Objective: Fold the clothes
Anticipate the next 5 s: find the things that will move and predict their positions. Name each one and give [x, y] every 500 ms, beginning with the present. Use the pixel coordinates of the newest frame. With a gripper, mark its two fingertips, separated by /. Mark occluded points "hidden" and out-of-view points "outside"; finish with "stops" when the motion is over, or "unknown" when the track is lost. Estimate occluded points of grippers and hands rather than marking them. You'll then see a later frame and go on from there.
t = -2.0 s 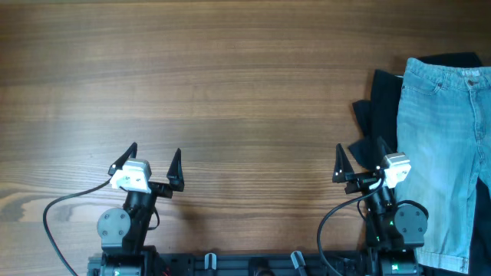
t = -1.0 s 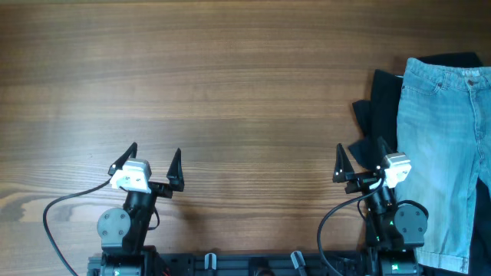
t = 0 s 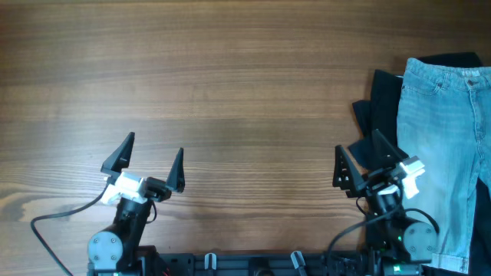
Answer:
light blue denim shorts: [450, 159] [450, 159] [450, 159] [449, 160] [444, 162] [324, 132] [265, 152] [258, 148] [226, 132] [201, 122] [201, 117]
robot's left gripper: [134, 133]/[179, 148] [126, 106]/[171, 113] [139, 103]/[178, 102] [150, 106]/[186, 101] [150, 106]/[186, 101] [36, 97]/[91, 85] [150, 74]/[184, 75] [205, 90]/[209, 91] [150, 81]/[150, 81] [109, 87]/[116, 84] [83, 126]/[101, 117]
robot's right gripper: [336, 152]/[373, 137] [338, 95]/[376, 99] [398, 52]/[421, 71] [403, 72]/[425, 90] [443, 66]/[444, 66] [182, 114]/[202, 104] [328, 57]/[366, 65] [311, 80]/[343, 91] [314, 80]/[347, 92] [296, 125]/[322, 130] [299, 117]/[299, 117]

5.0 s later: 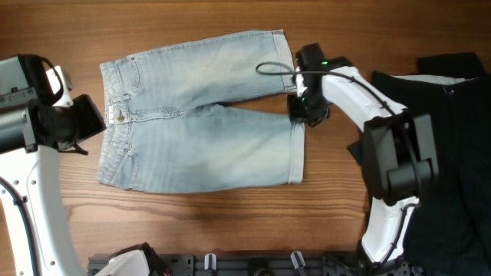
light blue denim shorts: [201, 117] [214, 110] [214, 110] [214, 110] [214, 110] [213, 112] [211, 111] [208, 107] [203, 103] stops
robot's left gripper: [83, 126]/[101, 117] [81, 141]/[103, 129] [108, 175]/[125, 162] [111, 176]/[127, 163] [116, 185]/[134, 167] [134, 178]/[136, 173] [125, 182]/[125, 182] [118, 186]/[119, 186] [104, 149]/[106, 147] [96, 141]/[107, 125] [105, 131]/[107, 128]
robot's right gripper: [299, 117]/[299, 117] [337, 100]/[355, 106] [318, 163]/[334, 175] [316, 167]/[319, 170] [319, 155]/[321, 156] [319, 153]/[321, 155] [333, 146]/[335, 147] [335, 71]/[337, 72] [284, 54]/[286, 55] [269, 58]/[289, 68] [268, 50]/[289, 57]

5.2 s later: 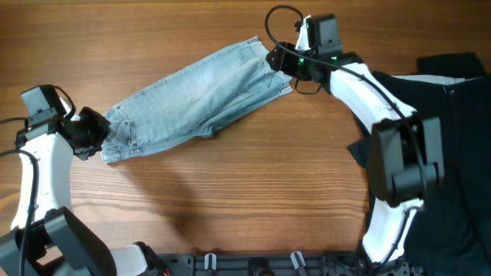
light blue denim shorts: [199, 101] [201, 101] [203, 101] [204, 101] [202, 112] [201, 116] [203, 112] [205, 109] [210, 118] [211, 125] [209, 119]
robot's left gripper: [106, 131]/[109, 128] [106, 131]/[109, 128] [107, 132]/[109, 128] [112, 134]/[113, 133] [114, 164]/[114, 163] [112, 164]/[113, 163] [127, 194]/[128, 193] [120, 175]/[120, 175] [137, 182]/[138, 181] [144, 208]/[145, 207] [123, 169]/[124, 168]
robot's right gripper: [268, 56]/[284, 62] [263, 61]/[275, 65] [274, 62]/[274, 62] [291, 46]/[292, 46] [306, 66]/[306, 66] [310, 63]/[311, 63] [327, 94]/[327, 94] [297, 51]/[297, 51] [297, 65]/[297, 65] [331, 93]/[331, 94] [292, 48]/[293, 48]

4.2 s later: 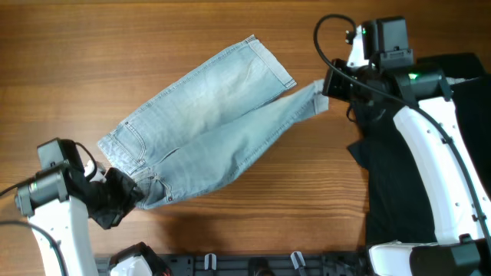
light blue denim shorts: [213, 128] [210, 122] [208, 117] stops
robot's left gripper: [141, 197]/[141, 196] [139, 194]/[140, 193] [119, 159]/[119, 158] [115, 166]/[120, 155] [104, 154]/[117, 138] [135, 160]/[145, 152] [106, 177]/[141, 152] [118, 177]/[132, 157] [111, 173]/[139, 155] [107, 173]/[134, 151] [100, 186]/[127, 161]
robot's right gripper: [326, 85]/[327, 86] [320, 67]/[320, 67] [273, 45]/[274, 45] [265, 54]/[288, 60] [277, 76]/[303, 80] [277, 77]/[304, 80] outside [258, 37]/[276, 37] [262, 44]/[290, 44] [247, 45]/[267, 51] [239, 49]/[259, 58]

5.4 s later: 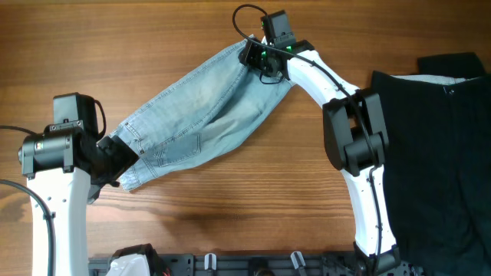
robot's left gripper: [100, 186]/[127, 161] [104, 196]/[131, 167] [108, 171]/[115, 139] [110, 176]/[122, 144] [112, 181]/[127, 154] [124, 148]/[138, 133] [125, 149]/[144, 132] [105, 135]/[125, 112] [127, 114]/[131, 109] [90, 119]/[102, 103] [106, 115]/[125, 99]
robot's right gripper: [240, 54]/[253, 61] [264, 50]/[266, 50] [271, 35]/[272, 35] [258, 30]/[290, 38] [290, 61]/[306, 66] [288, 76]/[288, 77] [301, 77]/[319, 82] [294, 75]/[314, 76] [293, 72]/[313, 73] stops

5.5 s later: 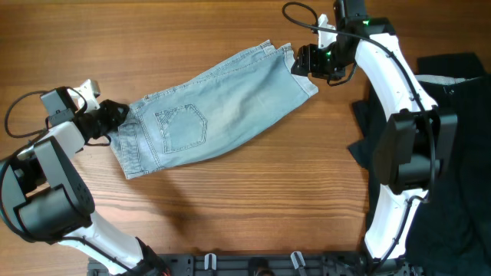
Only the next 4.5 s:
light blue denim shorts: [211, 112] [209, 117] [196, 134] [196, 134] [194, 127] [192, 120] [192, 120] [192, 120] [199, 125] [206, 129]
robot's left gripper: [125, 109]/[129, 107] [113, 125]/[113, 124] [103, 163]/[104, 161] [107, 157]/[109, 155] [109, 148]/[111, 145] [110, 113]/[112, 110] [110, 120]/[113, 117] [111, 121]/[115, 118] [108, 115]/[112, 110] [111, 129]/[121, 120]
robot's right gripper: [293, 71]/[313, 74] [293, 71]/[313, 74] [293, 70]/[314, 73] [264, 53]/[283, 50] [271, 84]/[279, 83] [285, 125]/[286, 125] [264, 64]/[271, 63] [275, 86]/[290, 84] [293, 137]/[305, 138] [305, 73]/[322, 76]

